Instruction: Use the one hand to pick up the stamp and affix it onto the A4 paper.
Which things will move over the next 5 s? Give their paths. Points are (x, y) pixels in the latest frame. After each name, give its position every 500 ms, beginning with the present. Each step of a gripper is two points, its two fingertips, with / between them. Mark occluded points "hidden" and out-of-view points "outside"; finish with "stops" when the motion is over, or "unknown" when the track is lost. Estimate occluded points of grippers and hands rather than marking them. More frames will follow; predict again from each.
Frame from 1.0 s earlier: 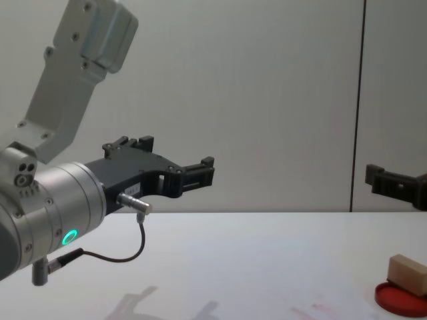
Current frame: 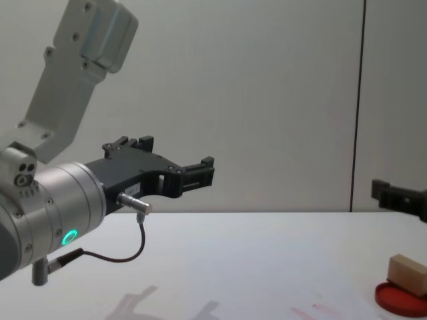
wooden block stamp: (408, 275) (408, 275) (408, 275) (408, 275) (409, 274) (389, 250) (355, 245) (345, 264) (341, 289) (340, 299) (342, 290)
right gripper: (376, 189)/(426, 171) (389, 228)/(426, 207) (397, 254)/(426, 232) (404, 268)/(426, 248) (413, 269)/(426, 260) (397, 245)/(411, 239) (365, 239)/(379, 233) (354, 259)/(369, 253) (350, 284)/(365, 277) (348, 295)/(363, 288) (351, 285)/(365, 278)

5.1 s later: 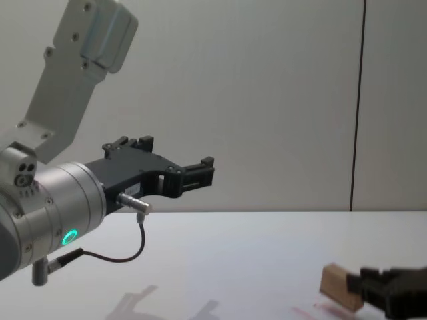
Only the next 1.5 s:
wooden block stamp: (342, 288) (370, 239) (395, 253) (402, 277)
right gripper: (351, 283)/(366, 276) (380, 235)/(394, 229) (403, 248)/(418, 242) (408, 273)/(422, 267)

